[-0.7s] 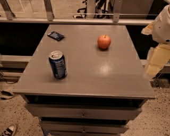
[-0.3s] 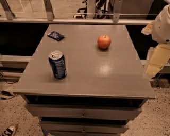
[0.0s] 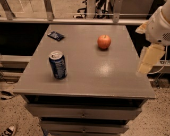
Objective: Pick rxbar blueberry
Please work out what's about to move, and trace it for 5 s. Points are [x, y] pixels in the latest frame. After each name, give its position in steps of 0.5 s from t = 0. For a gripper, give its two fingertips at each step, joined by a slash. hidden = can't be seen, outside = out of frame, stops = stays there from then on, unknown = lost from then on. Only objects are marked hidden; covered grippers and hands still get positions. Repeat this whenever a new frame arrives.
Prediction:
dark blue rxbar blueberry packet: [56, 36] [56, 36] [56, 36] [56, 36] [56, 36] [56, 36] [56, 36] [56, 36] [56, 36] [56, 36] [57, 31]
robot gripper with yellow fingers: [140, 74]/[137, 31] [110, 65]/[112, 26] [99, 61]/[103, 25] [90, 54]/[97, 22] [70, 37]/[82, 14] [55, 35]/[68, 15] [46, 35]/[58, 18] [45, 40]/[56, 23] [46, 42]/[57, 26] [51, 40]/[57, 30] [57, 33]/[59, 29]

